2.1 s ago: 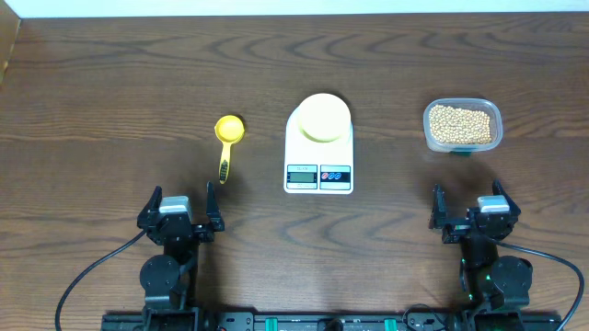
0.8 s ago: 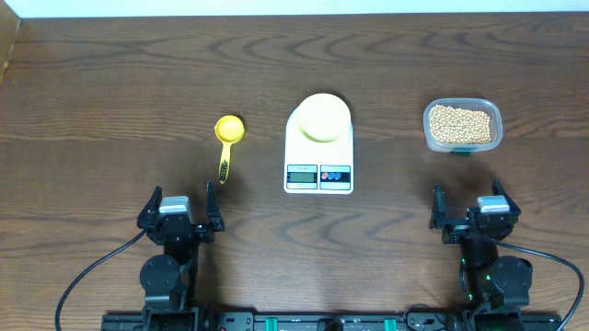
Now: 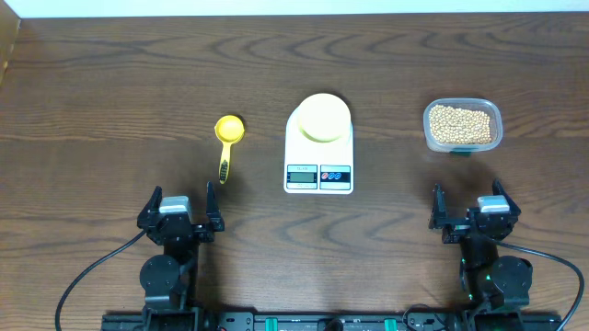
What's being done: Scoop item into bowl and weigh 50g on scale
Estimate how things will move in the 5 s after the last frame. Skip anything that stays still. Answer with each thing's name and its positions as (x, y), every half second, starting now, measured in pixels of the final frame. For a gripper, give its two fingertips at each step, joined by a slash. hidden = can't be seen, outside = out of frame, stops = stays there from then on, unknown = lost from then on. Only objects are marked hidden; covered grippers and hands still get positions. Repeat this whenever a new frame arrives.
robot's left gripper: (161, 188)/(209, 186) (161, 188)/(209, 186) (161, 188)/(209, 186) (162, 188)/(209, 186) (212, 184)/(252, 202) (191, 163)/(239, 181) (172, 130)/(221, 129) (184, 138)/(230, 133) (171, 150)/(214, 141) (196, 158)/(235, 151) (215, 161)/(238, 157)

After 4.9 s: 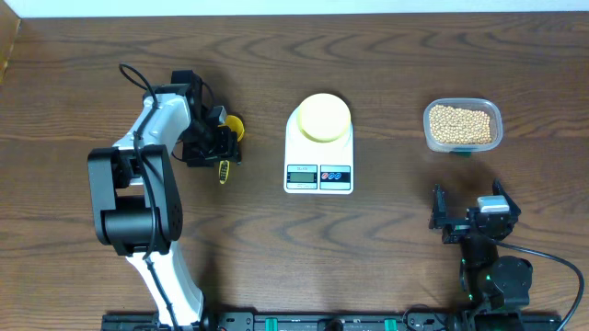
robot's left gripper: (213, 162)/(238, 158) (218, 157)/(236, 154) (222, 157)/(232, 155) (224, 156)/(230, 155) (226, 156)/(229, 156) (217, 158)/(234, 154) (217, 160)/(237, 155) (215, 162)/(239, 156) (220, 158)/(229, 156) (216, 160)/(239, 154) (208, 154)/(235, 148)

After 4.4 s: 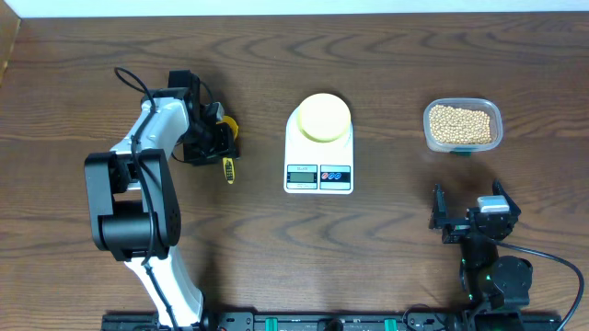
yellow measuring scoop: (225, 142) (225, 142) (225, 142) (225, 142) (225, 142) (225, 142) (226, 142) (227, 142) (226, 139) (224, 134) (222, 128)
robot's left gripper: (217, 158)/(236, 154) (211, 158)/(238, 152) (205, 160)/(232, 157) (209, 158)/(233, 155) (206, 158)/(229, 151) (216, 160)/(237, 155) (218, 161)/(235, 157) (226, 161)/(236, 158) (230, 161)/(235, 159) (232, 160)/(233, 159) (237, 147)/(238, 146)

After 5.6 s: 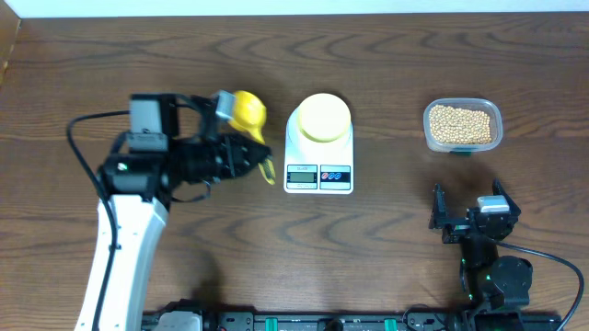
yellow measuring scoop: (252, 127) (315, 162) (342, 139) (323, 88) (352, 97) (379, 103) (402, 123) (409, 134) (417, 144) stops
robot's left gripper: (269, 152)/(270, 152) (324, 194)/(325, 194) (352, 169)/(353, 169) (349, 112)/(350, 111) (388, 121)/(389, 121) (409, 127)/(411, 127) (440, 156)/(441, 156) (442, 165)/(443, 165) (444, 171)/(445, 171) (444, 171)/(446, 171) (429, 171)/(461, 170)
robot's right gripper: (438, 186)/(491, 183) (438, 186)/(491, 182) (405, 202)/(432, 184) (425, 200)/(446, 185) (452, 190)/(455, 180) (464, 184)/(443, 184) (459, 186)/(439, 189) (453, 188)/(441, 190) (452, 189)/(442, 190) (446, 190)/(444, 190) (443, 190)/(443, 190)

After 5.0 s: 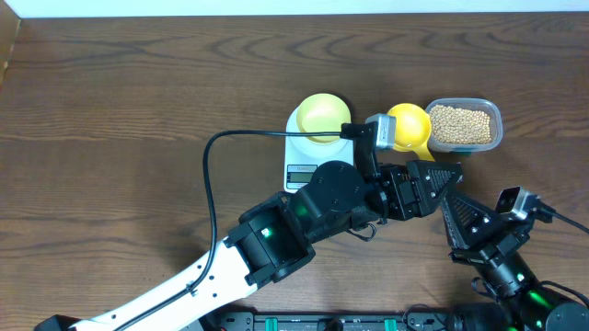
robot's left gripper: (429, 171)/(461, 170) (422, 154)/(440, 153) (421, 148)/(432, 147) (427, 150)/(429, 149) (419, 150)/(435, 148) (429, 148)/(434, 148) (425, 150)/(440, 149) (432, 150)/(434, 150) stops
robot's right gripper: (443, 190)/(443, 190) (443, 189)/(443, 189) (443, 189)/(443, 189) (443, 188)/(443, 188) (443, 188)/(443, 188) (442, 189)/(442, 189) (441, 190)/(441, 190) (440, 191)/(440, 191) (443, 190)/(437, 192) (451, 188)/(440, 190) (453, 182)/(443, 183)

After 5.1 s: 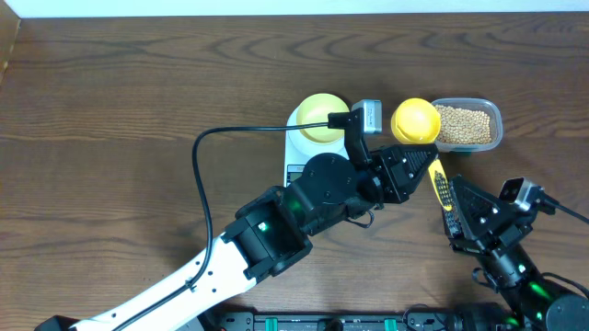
yellow measuring scoop: (423, 141) (429, 139) (432, 139) (434, 140) (435, 141) (437, 143) (442, 143) (452, 143) (462, 155) (468, 152) (465, 143)
robot's left gripper: (435, 149)/(436, 149) (441, 146)/(442, 146) (443, 146)/(445, 145) (446, 146)/(447, 146) (447, 148)/(448, 148) (449, 151)/(450, 151) (438, 153)/(463, 150) (415, 169)/(457, 170) (347, 189)/(393, 201) (311, 170)/(358, 184) (211, 183)/(259, 172)
robot's right gripper: (451, 178)/(442, 180) (448, 171)/(439, 173) (446, 171)/(441, 172) (444, 171)/(443, 171) (446, 170)/(444, 170) (448, 168)/(446, 169) (447, 168)/(447, 168) (454, 165)/(454, 165) (462, 176)/(462, 176) (484, 163)/(484, 163) (472, 152)/(472, 152)

